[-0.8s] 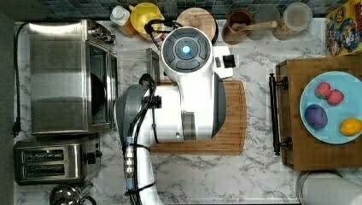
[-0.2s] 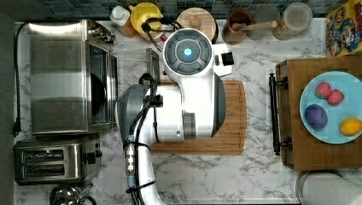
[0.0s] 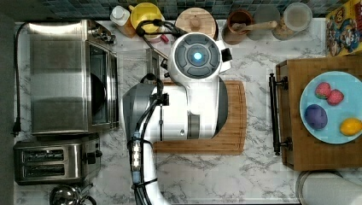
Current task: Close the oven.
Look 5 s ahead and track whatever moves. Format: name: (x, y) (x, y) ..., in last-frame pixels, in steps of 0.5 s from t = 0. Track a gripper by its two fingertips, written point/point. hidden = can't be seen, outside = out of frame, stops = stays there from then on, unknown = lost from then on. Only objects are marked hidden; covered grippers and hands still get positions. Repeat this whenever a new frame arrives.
gripper: (187, 76)/(182, 73) (178, 82)/(172, 81) (184, 75)/(179, 75) (182, 82)/(178, 82) (174, 84)/(170, 85) (170, 89)/(167, 90) (163, 91)/(160, 91) (163, 89)/(160, 89) (162, 92)/(159, 92) (161, 93)/(158, 93) (152, 91)/(149, 92)

